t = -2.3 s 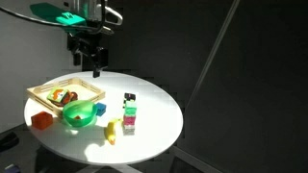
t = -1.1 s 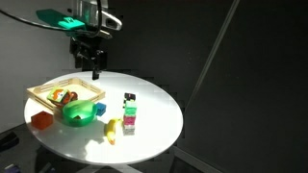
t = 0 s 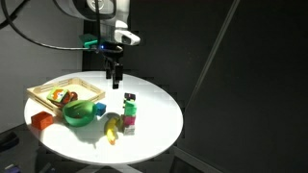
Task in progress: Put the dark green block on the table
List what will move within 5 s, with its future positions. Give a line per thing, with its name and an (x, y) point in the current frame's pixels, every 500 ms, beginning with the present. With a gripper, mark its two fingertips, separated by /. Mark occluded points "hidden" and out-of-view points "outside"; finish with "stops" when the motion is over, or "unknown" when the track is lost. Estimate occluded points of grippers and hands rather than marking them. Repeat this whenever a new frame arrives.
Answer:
gripper: (115, 89)/(108, 80) (120, 92)/(116, 83) (129, 95)/(124, 86) (137, 97)/(133, 89) (139, 102)/(135, 94) (138, 103)/(135, 94) (137, 105)/(133, 96) (134, 106)/(131, 97) (134, 109)/(130, 100) stops

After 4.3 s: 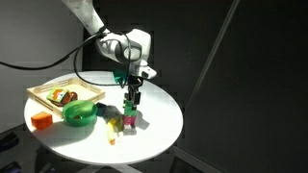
green block: (130, 108) (130, 108) (130, 109) (130, 109) (129, 107) (128, 105) (125, 103) (119, 105) (109, 111) (100, 118) (96, 123)
gripper: (133, 110)/(130, 101) (133, 110)/(130, 102) (133, 112)/(130, 103) (132, 111)/(130, 106) (132, 110)/(129, 105) (131, 105)/(128, 101) (128, 103)/(124, 99) (123, 106)/(117, 101) (114, 112)/(107, 108) (105, 120)/(97, 116) (101, 124)/(93, 120)

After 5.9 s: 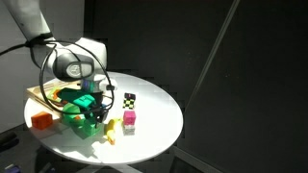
green block: (91, 127) (91, 128) (91, 128) (90, 129) (89, 132) (87, 135) (86, 137) stops
gripper: (97, 128)/(89, 124) (96, 129)/(88, 125) (96, 130)/(88, 126) (96, 129)/(88, 125) (94, 132)/(86, 127) (94, 134)/(86, 130) (92, 137)/(84, 133) (95, 139)/(80, 131) (91, 141)/(76, 133) (87, 140)/(71, 131) (82, 135)/(65, 126)

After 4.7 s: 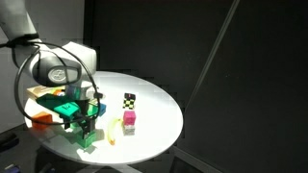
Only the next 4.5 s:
gripper: (84, 138)/(68, 129) (83, 130)/(66, 121) (88, 117)/(72, 109) (89, 109)/(75, 101) (84, 102)/(70, 94) (81, 94)/(66, 87) (75, 89)/(59, 82) (67, 85)/(50, 77) (63, 79)/(45, 71) (54, 76)/(34, 67)

